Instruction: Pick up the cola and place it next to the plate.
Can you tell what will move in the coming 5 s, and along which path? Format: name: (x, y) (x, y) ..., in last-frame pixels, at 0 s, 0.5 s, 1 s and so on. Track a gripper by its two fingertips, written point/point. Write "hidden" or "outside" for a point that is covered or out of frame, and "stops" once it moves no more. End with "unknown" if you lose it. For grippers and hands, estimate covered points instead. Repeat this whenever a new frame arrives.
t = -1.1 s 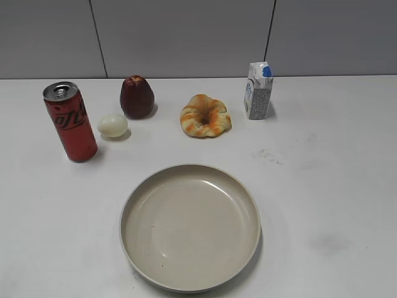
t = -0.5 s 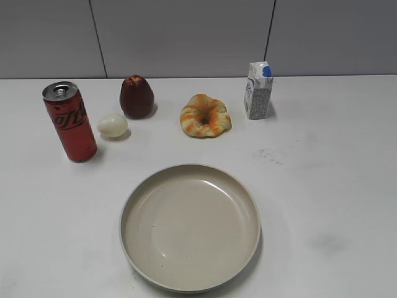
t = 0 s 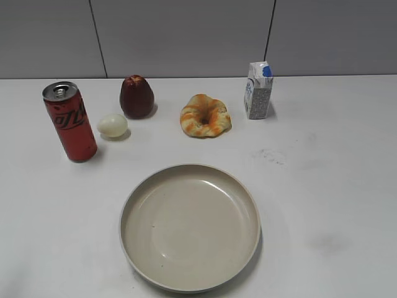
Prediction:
red cola can: (71, 122) (71, 122) (71, 122) (70, 117) (69, 107) (108, 102) (168, 111) (183, 126) stops
robot's left gripper: outside outside/(24, 28) (54, 91)/(88, 95) (66, 104)/(98, 108) (66, 107)/(93, 110) (125, 56)/(152, 60) (187, 102)/(211, 109) (190, 113)/(215, 120) (190, 81)/(225, 88) outside outside

